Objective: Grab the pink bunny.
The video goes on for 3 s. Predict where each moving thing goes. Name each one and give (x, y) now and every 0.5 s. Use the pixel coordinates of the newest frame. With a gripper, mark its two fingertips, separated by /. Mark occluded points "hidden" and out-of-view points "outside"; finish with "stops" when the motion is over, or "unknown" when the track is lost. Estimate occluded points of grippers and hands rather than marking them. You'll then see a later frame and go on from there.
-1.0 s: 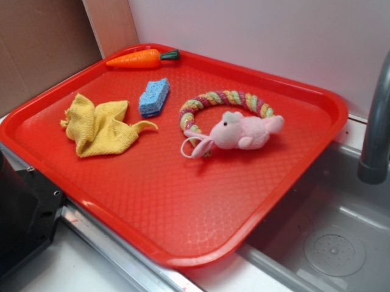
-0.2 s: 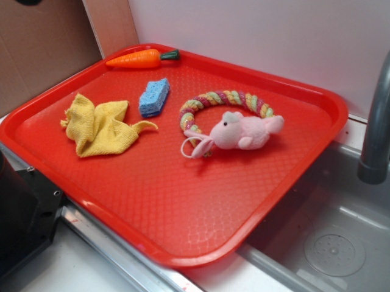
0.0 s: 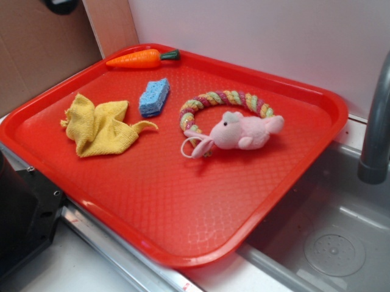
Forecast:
pink plush bunny: (239, 133) (239, 133) (239, 133) (238, 135) (231, 125) (199, 83) (145, 26)
robot's right gripper: outside/(74, 11) (154, 21)/(171, 40) (212, 77)/(231, 99) (238, 129)/(254, 157) (234, 141)/(247, 162) (193, 85)/(211, 99) (112, 28)/(134, 34)

